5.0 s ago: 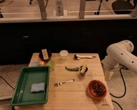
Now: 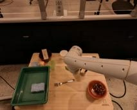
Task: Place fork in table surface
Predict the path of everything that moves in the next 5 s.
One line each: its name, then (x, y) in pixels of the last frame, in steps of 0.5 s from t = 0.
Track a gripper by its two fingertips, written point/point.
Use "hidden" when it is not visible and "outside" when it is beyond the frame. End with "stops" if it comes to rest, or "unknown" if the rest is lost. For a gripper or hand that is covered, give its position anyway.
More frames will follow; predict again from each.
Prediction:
robot's right gripper: (76, 79)/(67, 68) (75, 80)/(65, 69) (74, 80)/(63, 70) (73, 81)/(62, 71) (73, 82)/(62, 72) (73, 84)/(62, 74) (72, 85)/(62, 75) (72, 85)/(62, 76) (73, 85)/(63, 76) (73, 85)/(63, 77) (73, 84)/(65, 78)

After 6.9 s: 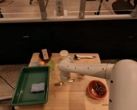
silver metal fork: (64, 83) (64, 83) (64, 82) (64, 80) (63, 77) (63, 78) (64, 80) (64, 85) (64, 88) (64, 89) (64, 89)
robot's right gripper: (63, 84)/(61, 82) (63, 84)/(62, 83) (63, 83)/(62, 83) (62, 79)/(62, 79) (62, 77)/(62, 76) (62, 77)/(62, 77) (63, 80)/(62, 79) (64, 84)/(63, 84) (65, 87)/(64, 87) (65, 88)/(64, 88) (68, 91)/(60, 87)

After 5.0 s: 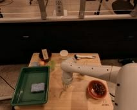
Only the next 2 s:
robot's right gripper: (68, 91)/(60, 87) (70, 92)/(58, 85) (70, 92)/(57, 85) stops

